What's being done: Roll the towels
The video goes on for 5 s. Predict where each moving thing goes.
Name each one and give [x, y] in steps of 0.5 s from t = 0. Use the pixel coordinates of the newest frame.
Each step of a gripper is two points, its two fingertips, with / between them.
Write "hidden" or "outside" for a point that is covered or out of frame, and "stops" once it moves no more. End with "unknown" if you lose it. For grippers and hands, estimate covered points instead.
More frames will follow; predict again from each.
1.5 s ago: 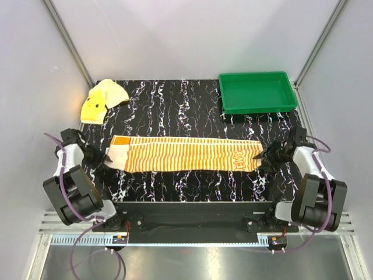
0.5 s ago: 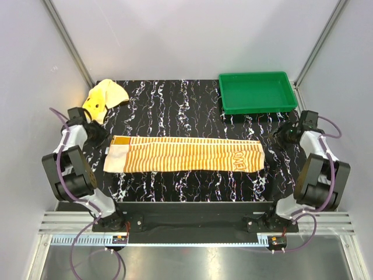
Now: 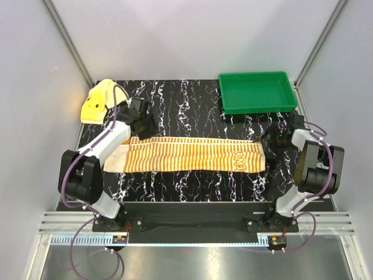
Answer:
orange and white striped towel: [184, 154] [183, 152] [181, 150] [180, 148] [184, 148] [195, 146] [190, 147] [188, 145] [180, 145] [171, 145] [164, 145]
robot's left gripper: [150, 136]/[158, 133] [141, 147]/[153, 141] [139, 133]/[150, 128] [129, 125]/[142, 117] [123, 141]/[135, 133] [149, 145]/[162, 140] [196, 153]/[208, 151] [201, 160]/[212, 158] [164, 137]/[178, 132] [127, 152]/[146, 147] [120, 157]/[139, 153]
robot's right gripper: [254, 142]/[264, 157] [249, 148]/[260, 162] [253, 151]/[266, 166] [246, 166]/[255, 177] [254, 169]/[254, 169] [271, 151]/[271, 151] [258, 138]/[258, 138] [238, 119]/[238, 119] [194, 116]/[194, 116] [160, 124]/[160, 124] [133, 137]/[133, 137]

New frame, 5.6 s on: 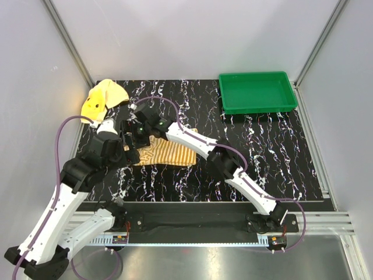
orange and white striped towel: [159, 146] [159, 146] [159, 146] [159, 146] [158, 146] [157, 146] [157, 146] [157, 146] [159, 145] [168, 145] [180, 149]
robot's left gripper: [118, 158]/[138, 153] [116, 145]/[135, 137] [122, 143]/[136, 135] [125, 143]/[135, 138] [131, 138]/[131, 138] [129, 119]/[129, 119] [118, 129]/[130, 123] [111, 133]/[124, 124] [122, 152]/[128, 147] [133, 148]/[136, 146] [138, 158]/[152, 152]
robot's right gripper: [118, 148]/[133, 149] [174, 120]/[191, 125] [188, 161]/[202, 163] [184, 161]/[196, 163] [186, 164]/[191, 165] [188, 168]/[188, 168] [184, 168]/[195, 171] [191, 160]/[204, 164] [187, 154]/[193, 156] [201, 157]/[201, 157] [221, 155]/[236, 161]

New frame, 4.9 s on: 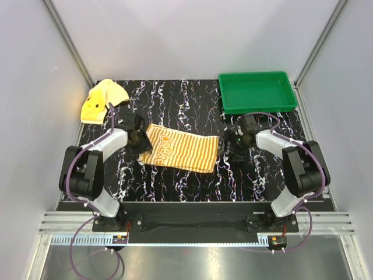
orange and white striped towel: [180, 149] [180, 149] [179, 149] [178, 149] [178, 150] [175, 150] [174, 151] [173, 151] [171, 151] stops
robot's left gripper: [140, 158]/[151, 152] [154, 134]/[172, 133] [201, 157]/[216, 164] [205, 162]/[217, 169] [209, 166]/[213, 168] [209, 168]/[210, 168] [201, 166]/[202, 166] [192, 166]/[192, 166] [184, 167]/[185, 167] [183, 168]/[183, 167] [177, 171]/[183, 164]
robot's right gripper: [218, 155]/[232, 160] [223, 158]/[239, 166] [247, 148]/[263, 160] [251, 149]/[268, 161] [251, 149]/[268, 161] [253, 141]/[270, 153] [232, 137]/[245, 147] [217, 144]/[226, 155] [200, 154]/[210, 162] [190, 154]/[199, 160] [189, 156]/[192, 158]

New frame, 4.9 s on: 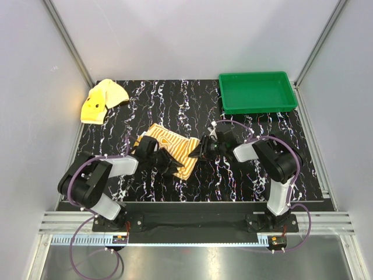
orange and white striped towel: [168, 152] [173, 156] [176, 159] [176, 160] [177, 161] [177, 161] [178, 162] [179, 162] stops
robot's left gripper: [180, 170]/[183, 166] [165, 161]/[178, 157] [186, 165]/[201, 172] [200, 169]/[214, 180] [197, 175]/[210, 183] [201, 179]/[204, 181] [198, 179]/[201, 181] [192, 175]/[195, 175] stops
robot's right gripper: [189, 156]/[192, 158] [193, 159]/[197, 160] [202, 163]/[206, 163] [204, 165]/[208, 166] [205, 165]/[209, 166] [205, 166]/[209, 166] [215, 153]/[230, 156] [218, 149]/[232, 154] [202, 158]/[211, 163] [191, 164]/[200, 168] [191, 167]/[194, 168]

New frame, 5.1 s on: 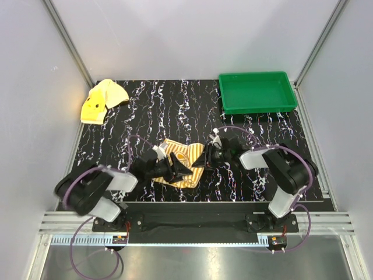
orange and white striped towel: [180, 164] [189, 163] [191, 163] [192, 164] [193, 164] [193, 164] [193, 164] [193, 164] [193, 163] [194, 160] [196, 161]
robot's left gripper: [187, 177]/[192, 172] [186, 168]/[202, 172] [201, 172]/[216, 181] [204, 178]/[212, 183] [205, 181]/[209, 183] [200, 181]/[203, 182] [196, 178]/[198, 178] [195, 178]/[197, 178] [194, 179]/[196, 178] [183, 175]/[196, 172] [189, 173]/[207, 179]
robot's right gripper: [193, 166]/[196, 167] [203, 163]/[209, 164] [208, 167]/[214, 168] [208, 168]/[215, 169] [207, 168]/[221, 170] [218, 141]/[234, 146] [211, 162]/[222, 168] [204, 161]/[213, 167] [197, 165]/[201, 168] [200, 161]/[203, 162] [204, 163]/[208, 165]

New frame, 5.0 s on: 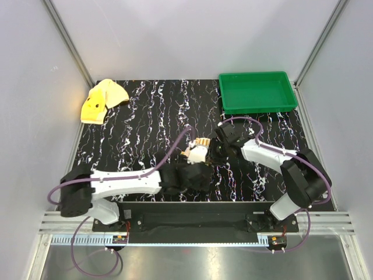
orange and white striped towel: [196, 161] [196, 162] [196, 163] [196, 163] [197, 162] [194, 160] [192, 159] [191, 158] [188, 157] [189, 143] [231, 83]
robot's left gripper: [189, 173]/[207, 179] [195, 173]/[213, 182] [199, 178]/[203, 180] [199, 179]/[201, 180] [194, 178]/[196, 178] [190, 175]/[192, 174] [189, 175]/[190, 174] [188, 177]/[188, 176] [188, 177]/[188, 176] [179, 174]/[187, 170] [169, 182]/[180, 179]
robot's right gripper: [204, 163]/[208, 165] [205, 164]/[209, 166] [205, 165]/[209, 166] [205, 161]/[221, 164] [212, 148]/[226, 153] [203, 155]/[214, 160] [198, 157]/[206, 162] [189, 158]/[194, 162] [186, 159]/[189, 161] [188, 141]/[191, 142] [236, 81]/[239, 83]

